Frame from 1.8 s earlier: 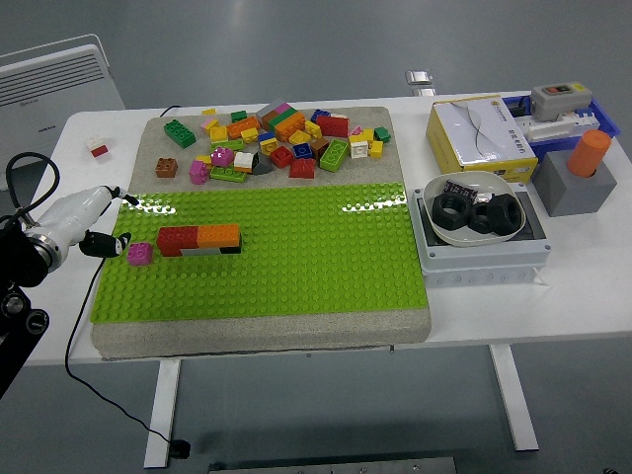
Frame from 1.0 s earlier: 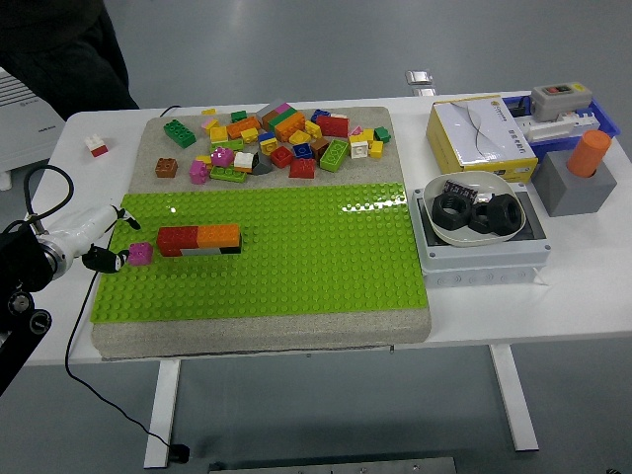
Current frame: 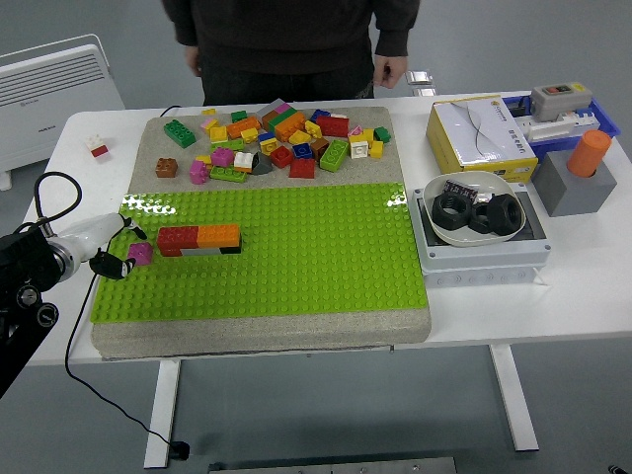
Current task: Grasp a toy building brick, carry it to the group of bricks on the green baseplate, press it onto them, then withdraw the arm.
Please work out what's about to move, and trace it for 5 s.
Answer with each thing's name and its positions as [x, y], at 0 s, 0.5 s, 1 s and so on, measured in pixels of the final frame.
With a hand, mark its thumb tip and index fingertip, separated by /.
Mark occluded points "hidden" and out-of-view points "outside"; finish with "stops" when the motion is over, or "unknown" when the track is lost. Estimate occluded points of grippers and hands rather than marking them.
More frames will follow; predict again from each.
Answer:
pink square brick: [140, 254] [140, 254] [140, 254] [140, 254] [140, 254] [137, 255] [136, 251] [136, 240] [140, 224] [202, 201] [232, 218]
yellow and white box: [480, 143] [480, 143] [448, 139] [436, 137] stops
blue bin with electrical parts: [555, 126] [555, 126] [555, 126] [555, 126] [555, 126] [599, 97] [630, 205] [599, 238] [595, 234] stops
white and black robot hand: [134, 261]/[145, 238] [136, 268]/[147, 231] [137, 270]/[146, 234] [138, 268]/[147, 234] [139, 267]/[146, 239] [140, 266]/[148, 246] [140, 261]/[147, 241] [140, 250]/[147, 230] [144, 235]/[150, 214] [207, 212]/[210, 191] [237, 230]/[242, 208]
human hand on the left: [200, 67]/[201, 76] [261, 53]/[262, 61] [266, 50]/[267, 59] [269, 48]/[269, 58] [272, 47]/[272, 57] [276, 43]/[276, 53] [278, 22]/[278, 33] [279, 14]/[278, 23] [278, 18]/[278, 28] stops
human hand on the right: [377, 84]/[385, 86] [481, 93]/[493, 98] [445, 111]/[480, 125] [528, 110]/[553, 116] [595, 110]/[610, 112] outside outside outside outside outside outside

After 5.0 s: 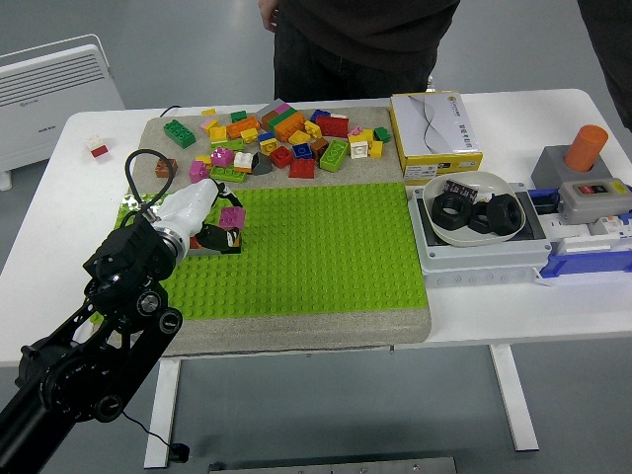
pink square brick: [232, 218] [227, 223] [225, 224] [226, 225] [226, 224] [224, 222] [217, 223] [220, 226] stops
white and black robot hand: [237, 230]/[242, 208] [231, 234]/[237, 213] [229, 235]/[235, 214] [230, 236]/[235, 215] [230, 236]/[235, 214] [228, 234]/[234, 213] [221, 235]/[227, 213] [225, 238]/[230, 216] stops
human hand on the left: [278, 22]/[278, 32] [267, 30]/[268, 40] [202, 55]/[203, 64] [175, 118]/[171, 132] [144, 185]/[131, 207] [93, 169]/[75, 188] [67, 28]/[59, 33] [95, 44]/[93, 54] [97, 57]/[96, 67] [101, 65]/[100, 75] [103, 64]/[103, 73]
human hand on the right: outside [521, 126]/[519, 156] [346, 39]/[345, 51] [333, 31]/[332, 39] [325, 26]/[325, 32] outside [323, 45]/[326, 50] [259, 33]/[260, 38] [247, 29]/[248, 34] [240, 32]/[242, 37] [244, 34]/[246, 39]

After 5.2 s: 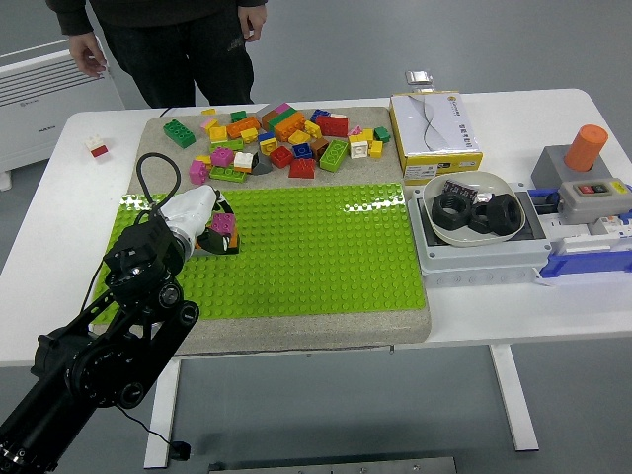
human hand on the left: [104, 63]/[104, 72] [105, 64]/[104, 74] [104, 58]/[103, 68] [105, 60]/[105, 69] [107, 61]/[106, 71] [106, 59]/[106, 69] [121, 48]/[120, 65] [170, 20]/[166, 37] [209, 3]/[194, 9] [141, 48]/[136, 61] [131, 46]/[126, 54]

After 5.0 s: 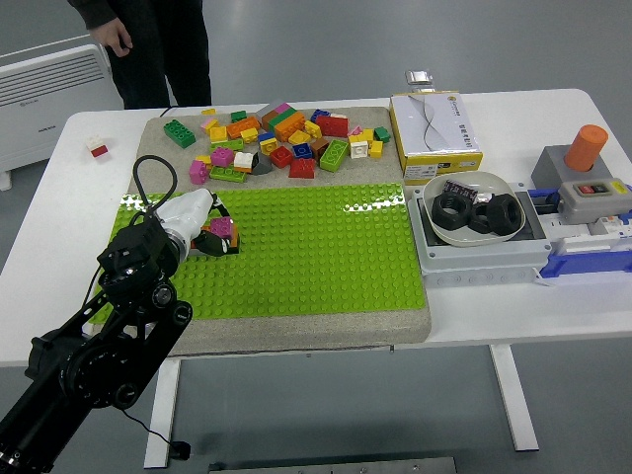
white and black robot hand: [227, 241]/[228, 217] [228, 238]/[230, 215] [227, 235]/[231, 213] [226, 238]/[231, 213] [224, 241]/[226, 203] [218, 230]/[214, 170] [225, 235]/[219, 175] [227, 227]/[213, 187] [228, 215]/[202, 184] [246, 230]/[221, 204] [248, 233]/[223, 210]
human hand on the left: [131, 46]/[126, 54] [118, 46]/[114, 54] [134, 41]/[130, 50] [119, 39]/[115, 47] [68, 43]/[62, 49] outside outside outside outside outside outside

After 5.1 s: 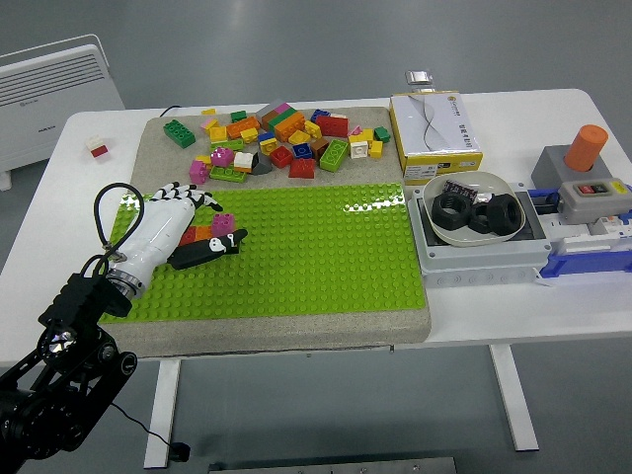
white and black robot hand: [246, 232]/[221, 209] [243, 237]/[218, 217] [243, 243]/[219, 222] [245, 245]/[221, 225] [249, 247]/[225, 226] [252, 237]/[227, 216] [252, 222]/[228, 199] [245, 224]/[225, 191] [207, 244]/[199, 191] [152, 250]/[161, 199] [139, 254]/[148, 206]

